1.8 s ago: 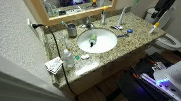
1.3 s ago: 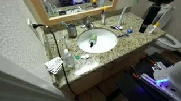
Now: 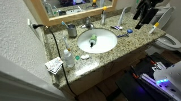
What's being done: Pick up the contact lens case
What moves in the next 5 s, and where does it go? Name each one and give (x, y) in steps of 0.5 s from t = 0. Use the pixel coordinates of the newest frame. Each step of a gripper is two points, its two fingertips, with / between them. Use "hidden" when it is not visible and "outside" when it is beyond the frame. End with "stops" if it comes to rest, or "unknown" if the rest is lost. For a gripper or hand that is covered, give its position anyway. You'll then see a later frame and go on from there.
gripper: (135, 18)/(137, 27) (110, 30)/(113, 43) (105, 37)/(107, 48) (86, 45)/(86, 56) (86, 48)/(84, 58) (84, 50)/(82, 60) (87, 50)/(83, 59) (88, 50)/(83, 59) (89, 51)/(82, 59) (89, 51)/(82, 59) (92, 52)/(86, 60)

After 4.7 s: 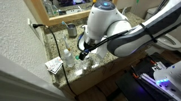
gripper: (89, 51)/(82, 59) (92, 52)/(87, 60) (93, 51)/(87, 59) (92, 51)/(86, 59) (92, 51)/(86, 59) (92, 51)/(86, 59) (91, 51)/(85, 59) (90, 53)/(86, 58) (88, 55)/(87, 56) (88, 54)/(87, 56) (89, 51)/(85, 57)

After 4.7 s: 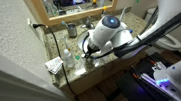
gripper: (88, 53)/(86, 57) (90, 50)/(85, 58) (90, 48)/(84, 55) (91, 48)/(85, 55) (89, 50)/(86, 54) (87, 53)/(87, 53) (87, 53)/(86, 55) (88, 48)/(83, 53) (89, 48)/(83, 53) stops

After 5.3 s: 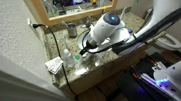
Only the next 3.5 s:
gripper: (89, 48)/(82, 54) (89, 48)/(82, 54) (89, 48)/(82, 54) (87, 51)/(83, 54) (86, 52)/(84, 55) (86, 53)/(83, 55) (92, 57)/(89, 59) (95, 55)/(89, 60)

